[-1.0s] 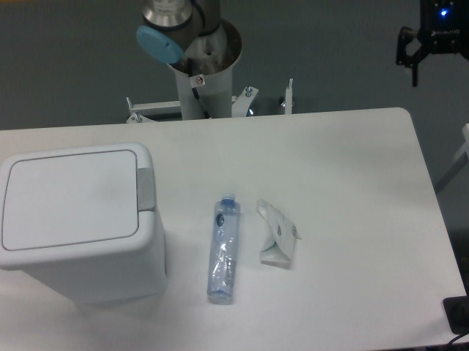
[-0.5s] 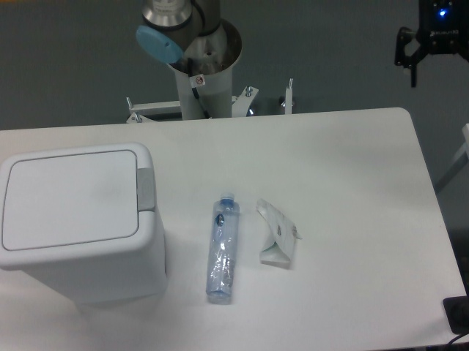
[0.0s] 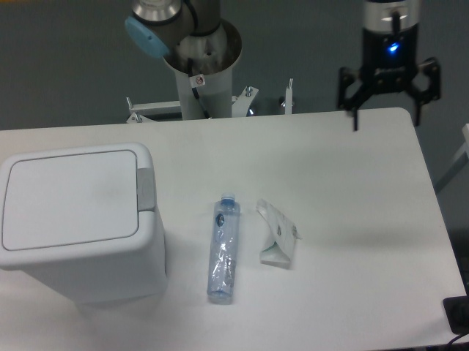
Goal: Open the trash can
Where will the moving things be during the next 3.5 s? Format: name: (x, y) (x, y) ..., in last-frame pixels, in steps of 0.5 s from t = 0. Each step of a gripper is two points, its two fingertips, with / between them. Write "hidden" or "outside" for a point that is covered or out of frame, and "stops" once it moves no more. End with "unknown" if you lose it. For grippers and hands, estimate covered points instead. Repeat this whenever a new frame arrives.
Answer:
gripper: (405, 126)/(350, 132) (318, 160)/(265, 166) (230, 174)/(176, 177) (212, 179)/(159, 181) (206, 185)/(153, 187) (201, 192)/(148, 193) stops

